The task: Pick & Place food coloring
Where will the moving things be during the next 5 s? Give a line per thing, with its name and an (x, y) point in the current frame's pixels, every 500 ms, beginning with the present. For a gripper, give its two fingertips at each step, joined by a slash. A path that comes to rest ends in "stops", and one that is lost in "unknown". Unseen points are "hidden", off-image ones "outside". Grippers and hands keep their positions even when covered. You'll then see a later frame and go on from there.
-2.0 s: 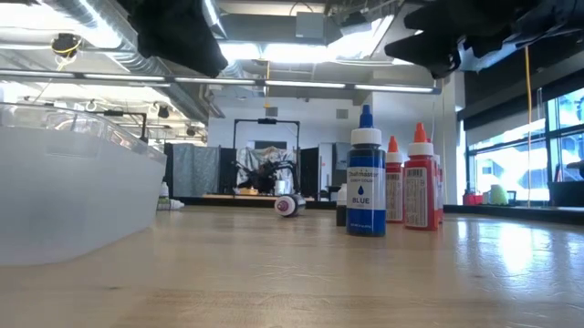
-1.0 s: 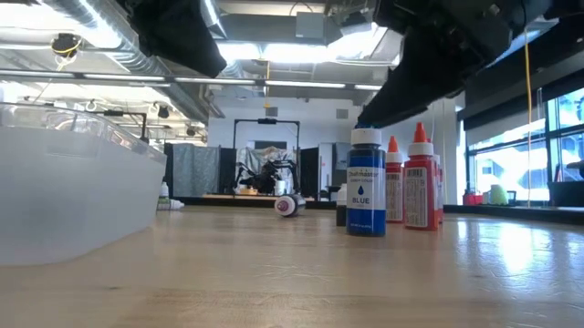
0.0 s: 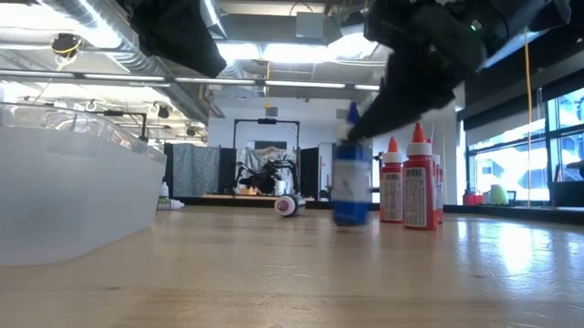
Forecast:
blue food coloring bottle: (351, 169) (300, 114) (265, 109) (240, 138) (214, 167) (217, 169) stops
robot's left gripper: (218, 75)/(224, 69) (218, 75)/(224, 68) (218, 74)/(224, 68) (218, 74)/(224, 68) (218, 75)/(224, 68) (218, 75)/(224, 68) (218, 75)/(224, 68) (217, 75)/(222, 67) (223, 69)/(229, 58) (237, 54)/(241, 31) (264, 4)/outside
robot's right gripper: (346, 135)/(346, 138) (299, 72)/(300, 83) (265, 41)/(267, 54) (217, 93)/(222, 101) (213, 126)/(219, 133) (217, 131)/(224, 139) (225, 110)/(232, 121) (341, 130)/(328, 138) (418, 67)/(392, 88) (449, 45)/(419, 67) (448, 41)/(418, 64)

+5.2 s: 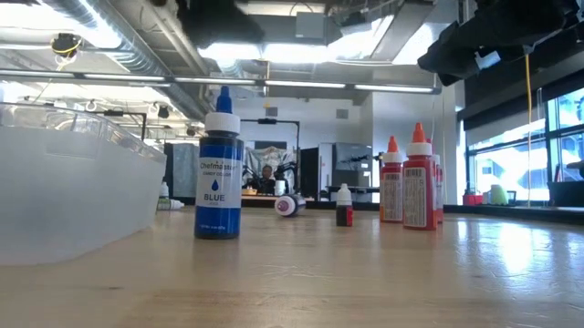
blue food coloring bottle: (220, 170) (220, 170) (220, 170) (220, 170) (213, 163) (210, 133) (200, 75) (143, 14) (87, 34) (60, 75) (67, 111)
robot's left gripper: (262, 41)/(251, 5) (250, 90)/(242, 63) (236, 129)/(226, 112) (233, 148)/(222, 136) (232, 147)/(225, 140) (239, 94)/(234, 83) (229, 60)/(224, 45) outside outside (113, 45)/(105, 26) (115, 74)/(109, 59)

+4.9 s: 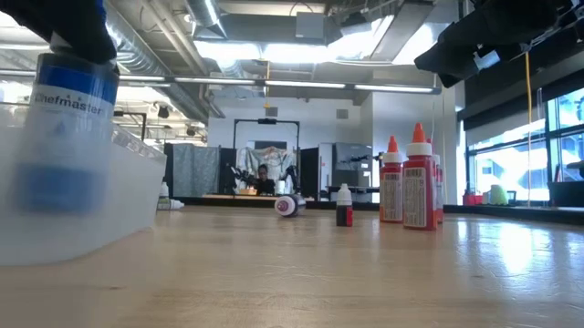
blue food coloring bottle: (69, 111) (64, 117) (75, 142) (73, 144) (70, 148) (68, 152) stops
robot's left gripper: (114, 75)/(109, 60) (113, 83)/(107, 68) (123, 96)/(119, 86) (121, 97)/(116, 85) (131, 39)/(122, 13) (164, 37)/(167, 30) (166, 76)/(175, 77) (137, 137)/(149, 140) (119, 173)/(133, 176) (116, 181)/(131, 183) (115, 185)/(130, 188)

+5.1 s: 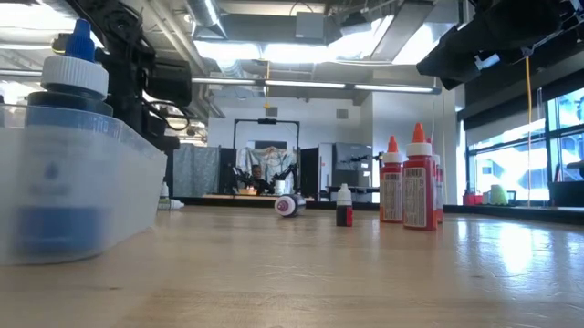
robot's left gripper: (117, 186)/(133, 189) (118, 187)/(133, 191) (109, 188)/(121, 191) (112, 188)/(120, 190) (114, 188)/(119, 190) (141, 166)/(145, 165) (134, 111)/(135, 106) (80, 93)/(77, 85) (56, 160)/(53, 156) (57, 164)/(54, 160) (57, 164)/(53, 160)

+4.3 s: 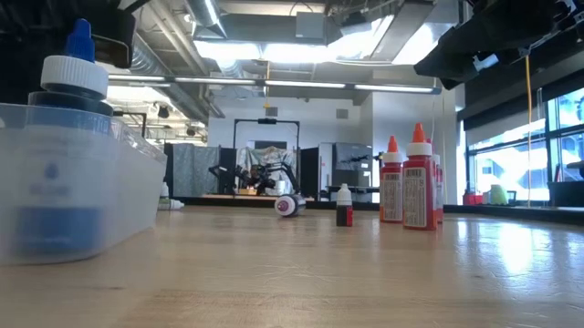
robot's left gripper: (56, 164)/(53, 161) (57, 164)/(53, 160) (57, 164)/(53, 160) (60, 159)/(54, 154) (157, 113)/(159, 108) (193, 127)/(204, 125) (164, 141)/(183, 146) (164, 154)/(183, 157) (159, 180)/(175, 184) (155, 190)/(169, 194) (158, 191)/(167, 194)
robot's right gripper: (439, 48)/(414, 70) (439, 48)/(414, 70) (439, 48)/(414, 70) (439, 48)/(414, 70) (439, 48)/(414, 70) (440, 49)/(415, 71) (440, 50)/(415, 71) (440, 50)/(415, 71) (442, 56)/(417, 75) (444, 60)/(418, 79) (444, 60)/(418, 79)

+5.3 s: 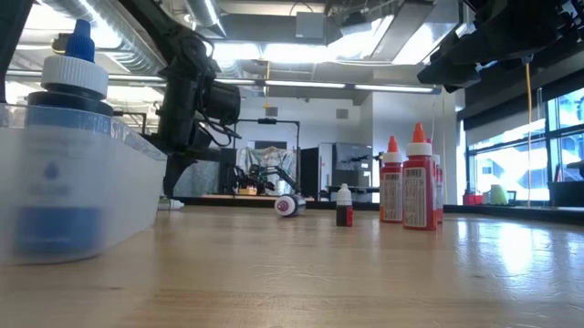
small white-capped dropper bottle: (163, 196) (166, 185) (154, 113) hidden hidden hidden hidden hidden hidden hidden hidden
robot's left gripper: (159, 191)/(166, 193) (159, 170)/(164, 171) (153, 108)/(156, 104) (103, 84)/(102, 77) (87, 152)/(87, 150) (99, 173)/(98, 172) (105, 174)/(105, 173) (99, 174)/(98, 173) (99, 174)/(98, 173) (93, 174)/(92, 173) (92, 171)/(89, 168)

